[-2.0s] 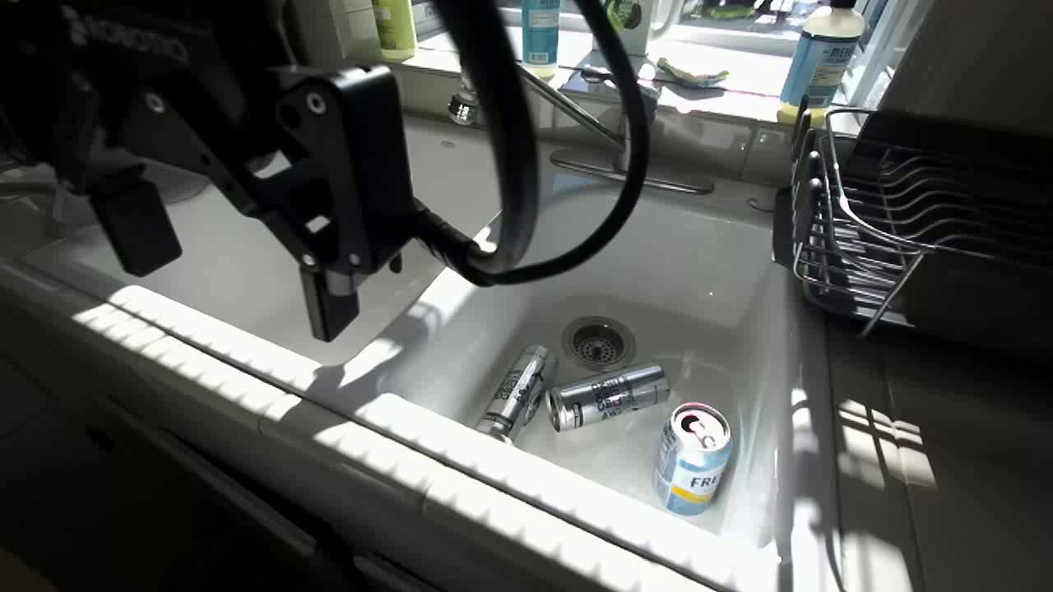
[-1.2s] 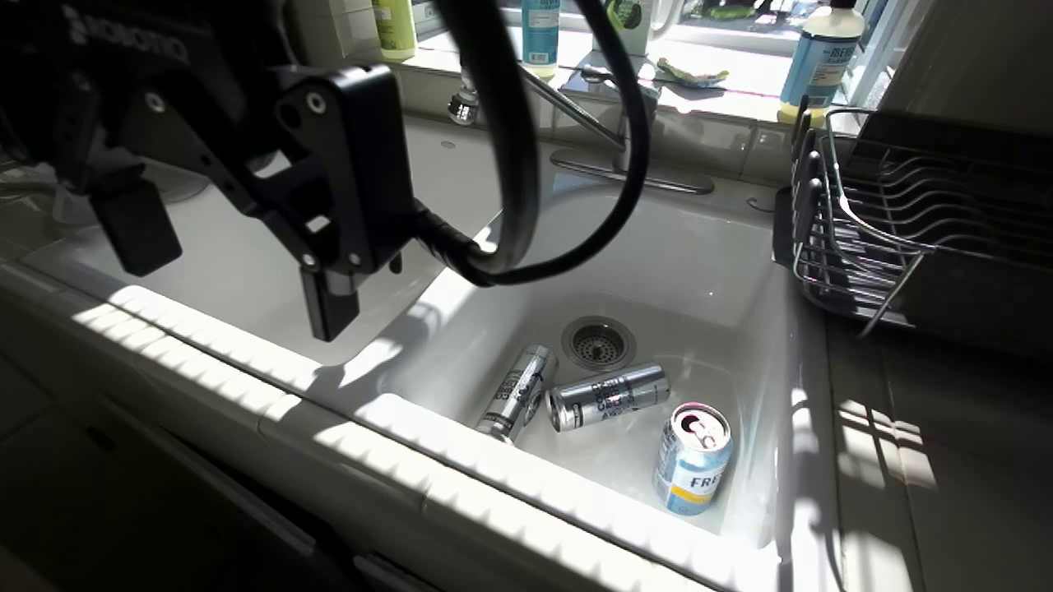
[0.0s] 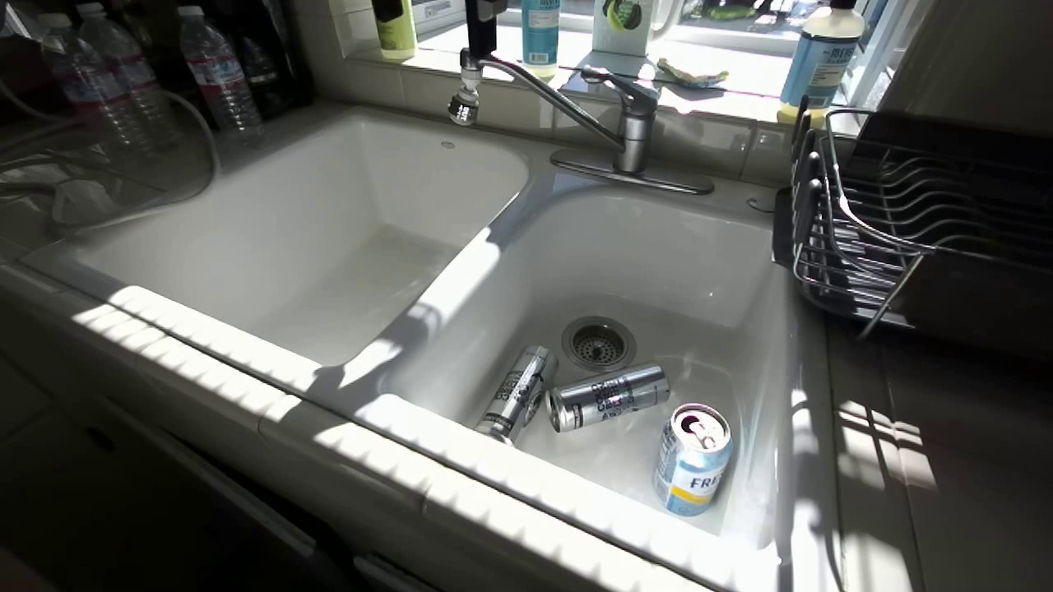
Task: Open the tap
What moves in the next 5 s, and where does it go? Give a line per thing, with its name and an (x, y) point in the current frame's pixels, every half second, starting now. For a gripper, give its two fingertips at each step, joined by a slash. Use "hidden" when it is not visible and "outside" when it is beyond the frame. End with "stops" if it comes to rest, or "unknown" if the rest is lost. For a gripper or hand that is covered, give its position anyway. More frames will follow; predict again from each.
gripper: (483, 54)/(395, 21) (486, 51)/(397, 18) (499, 115)/(433, 74) (533, 113)/(482, 65) (571, 102)/(519, 55) (572, 102)/(519, 55) (572, 102)/(519, 55) (602, 89)/(555, 33) (599, 117)/(566, 48) (600, 112)/(574, 37) (595, 118)/(578, 41)

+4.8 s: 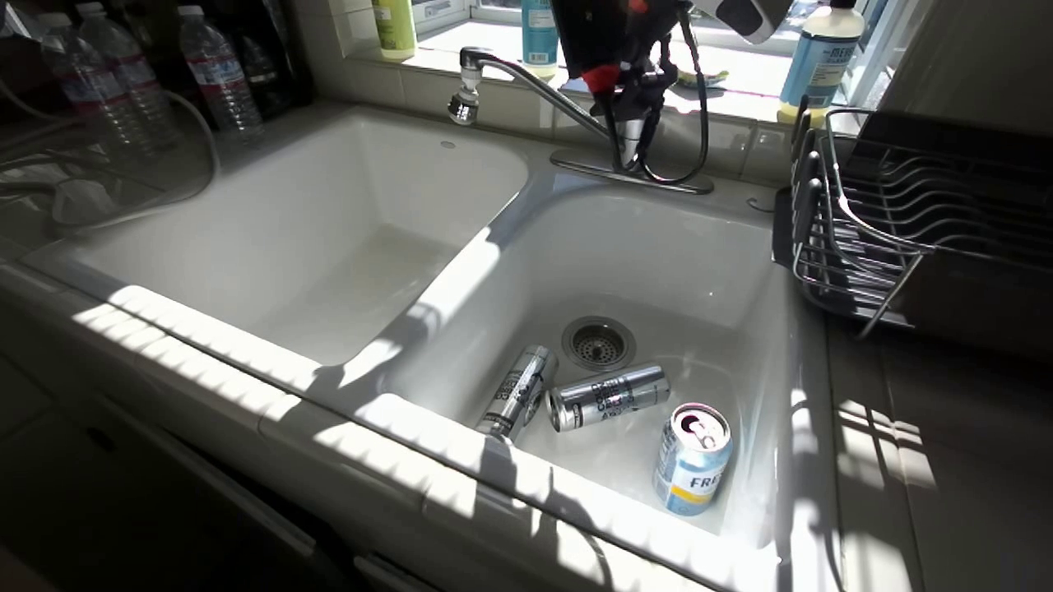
gripper: (597, 114)/(576, 37) (593, 121)/(578, 49) (594, 114)/(584, 61) (594, 104)/(587, 63) (588, 87)/(586, 74) (588, 84)/(586, 73) (593, 79)/(591, 68) (599, 72)/(597, 61) (603, 66)/(600, 56) (608, 59)/(605, 49) (611, 56)/(607, 46)

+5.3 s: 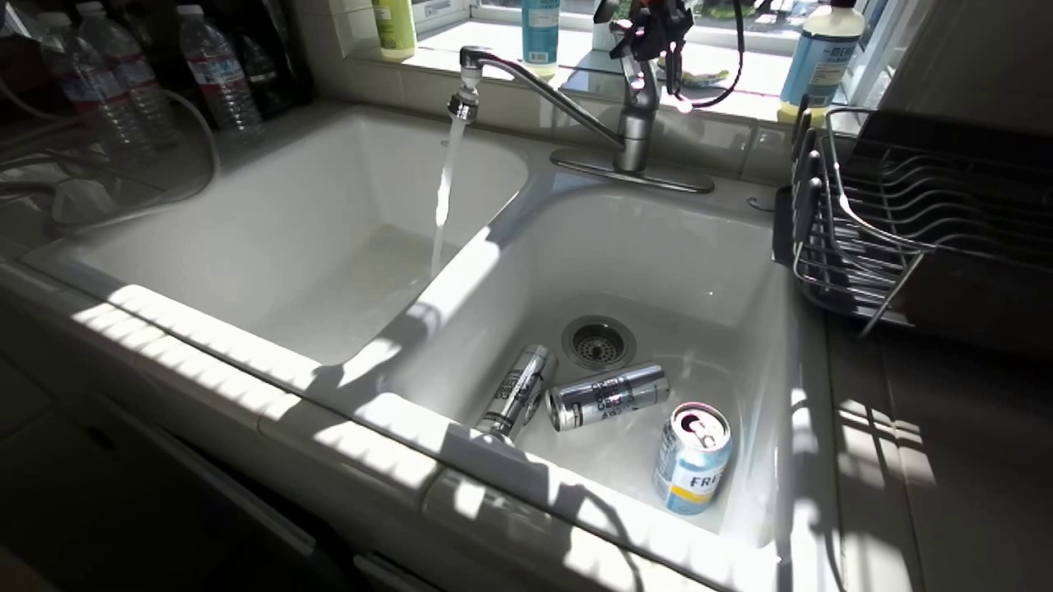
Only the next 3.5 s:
gripper: (616, 61)/(602, 27) (610, 62)/(575, 5) (571, 62)/(525, 18) (516, 41)/(459, 4) (483, 54)/(412, 22) (473, 50)/(391, 25) (462, 53)/(378, 28) (459, 53)/(373, 29)

